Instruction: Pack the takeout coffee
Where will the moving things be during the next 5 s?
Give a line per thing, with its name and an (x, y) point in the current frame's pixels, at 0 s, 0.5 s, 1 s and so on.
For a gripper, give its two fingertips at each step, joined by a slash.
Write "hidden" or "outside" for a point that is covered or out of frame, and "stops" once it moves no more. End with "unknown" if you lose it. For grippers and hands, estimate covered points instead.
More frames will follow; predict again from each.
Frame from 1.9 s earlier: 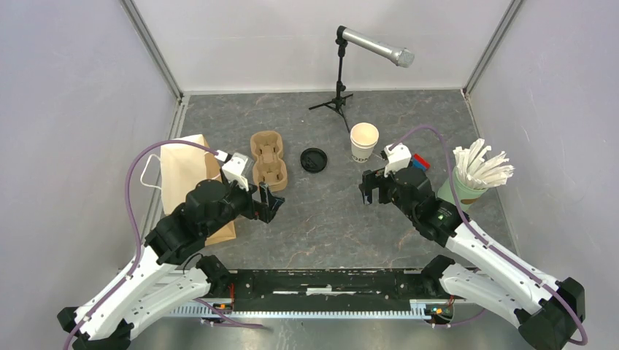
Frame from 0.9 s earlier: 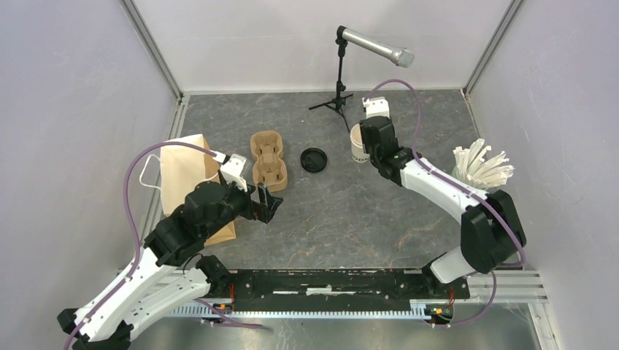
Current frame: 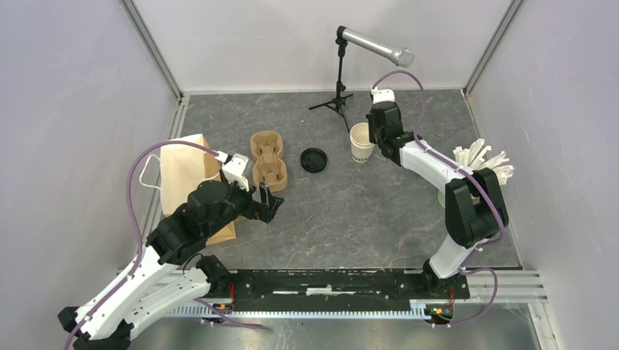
white paper cup (inner of the pair): (364, 141) (366, 138) (360, 160) (350, 178) (340, 196) (331, 215) (332, 218) stops
white paper cup (outer of the pair): (363, 144) (367, 141) (360, 164) (358, 170) (357, 176) (356, 181) stops
robot's left gripper: (257, 187)/(282, 197) (258, 187)/(283, 197) (259, 188)/(284, 197) (294, 172)/(316, 178) (286, 167)/(310, 178) (275, 168)/(299, 181) (273, 167)/(298, 180) (278, 164)/(303, 174) (303, 145)/(316, 148) (296, 153)/(302, 154) (299, 159)/(302, 159)
robot's right gripper: (378, 130)/(379, 129) (381, 126)/(381, 126) (375, 146)/(375, 146) (374, 162)/(374, 162) (362, 161)/(362, 161) (340, 199)/(340, 199) (342, 204)/(343, 204) (345, 200)/(356, 193) (358, 191)/(383, 179) (368, 191)/(394, 179) (367, 193)/(393, 180)

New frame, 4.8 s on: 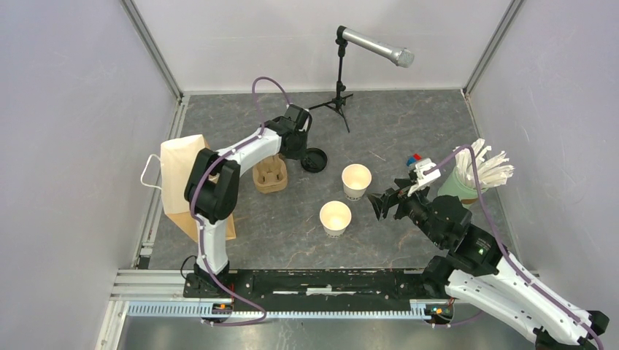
robot's right gripper: (367, 193)/(393, 180) (367, 193)/(393, 181) (366, 196)/(391, 183) (363, 199)/(388, 186) (360, 199)/(385, 186) (360, 200)/(385, 187) (341, 179)/(366, 167) (337, 153)/(350, 148) (327, 157)/(337, 152) (332, 157)/(335, 156) (333, 156)/(333, 156)

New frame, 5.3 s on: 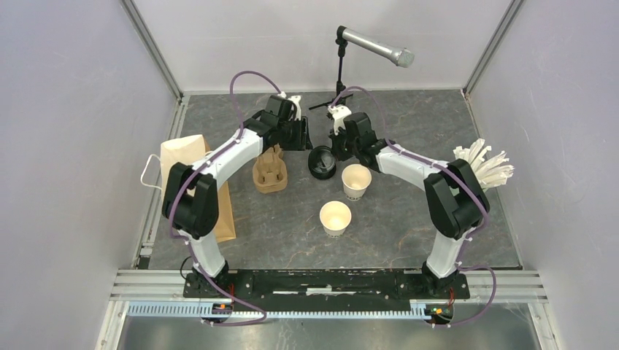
black plastic lid: (322, 161) (323, 153) (325, 159) (324, 159) (331, 158) (344, 165) (350, 171) (350, 174) (352, 177) (355, 172) (358, 172)
robot's left gripper: (302, 148)/(311, 148) (302, 148)/(312, 148) (309, 156)/(310, 156) (310, 157)/(310, 157) (317, 159)/(317, 159) (330, 161)/(330, 161) (343, 174)/(343, 174) (344, 177)/(344, 177) (345, 177)/(345, 177) (346, 172)/(346, 172) (347, 173)/(347, 173)
robot's right gripper: (333, 150)/(333, 150) (336, 143)/(336, 143) (338, 151)/(338, 151) (336, 150)/(336, 150) (341, 161)/(360, 142) (348, 191)/(367, 159) (350, 184)/(372, 154) (348, 188)/(369, 157) (345, 190)/(363, 159) (344, 187)/(365, 157) (343, 184)/(362, 157)

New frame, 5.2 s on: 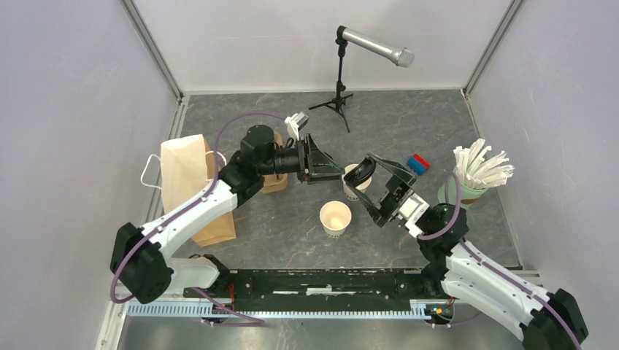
black plastic lid: (360, 172) (362, 166) (348, 195) (340, 208) (335, 210) (333, 211) stops
robot's left gripper: (340, 175)/(344, 171) (305, 175)/(317, 173) (299, 193)/(312, 192) (297, 190)/(309, 188) (301, 196)/(312, 194) (304, 199)/(314, 196) (307, 202)/(316, 199) (307, 202)/(317, 199) (307, 203)/(317, 200) (309, 204)/(318, 202) (314, 208)/(324, 205)
robot's right gripper: (347, 182)/(366, 156) (351, 178)/(370, 159) (344, 211)/(362, 196) (330, 221)/(348, 203) (329, 224)/(348, 205) (329, 223)/(348, 203) (329, 222)/(347, 202) (329, 224)/(346, 203) stops

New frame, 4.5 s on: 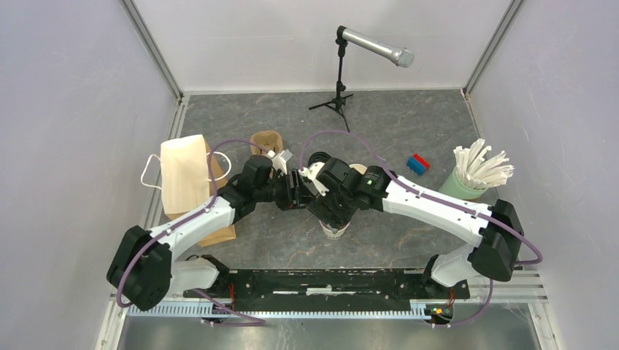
robot's left gripper: (309, 205)/(319, 202) (314, 208)/(324, 205) (314, 213)/(324, 210) (315, 213)/(326, 210) (317, 215)/(327, 212) (317, 215)/(328, 212) (318, 215)/(328, 212) (318, 217)/(328, 214) stops
robot's right gripper: (329, 226)/(346, 204) (327, 227)/(343, 204) (333, 241)/(337, 209) (332, 239)/(334, 209) (334, 240)/(336, 213) (332, 237)/(334, 217) (331, 236)/(333, 220) (331, 237)/(333, 221) (327, 233)/(334, 216) (337, 208)/(344, 201) (338, 215)/(344, 210)

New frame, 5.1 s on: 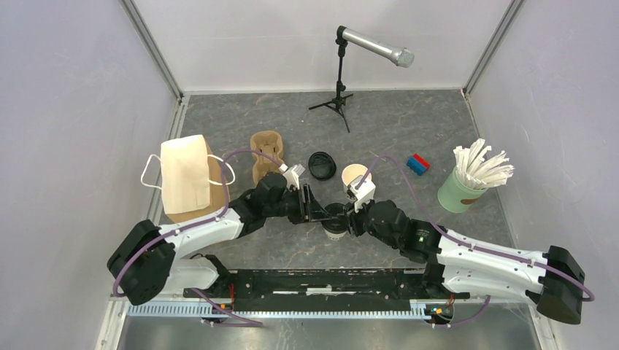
robot's right gripper: (338, 215)/(344, 210) (338, 217)/(344, 212) (347, 211)/(358, 204) (349, 211)/(359, 206) (347, 216)/(354, 212) (348, 217)/(353, 214) (348, 217)/(353, 214) (348, 218)/(356, 214) (350, 221)/(362, 216) (354, 220)/(362, 218) (353, 222)/(358, 220)

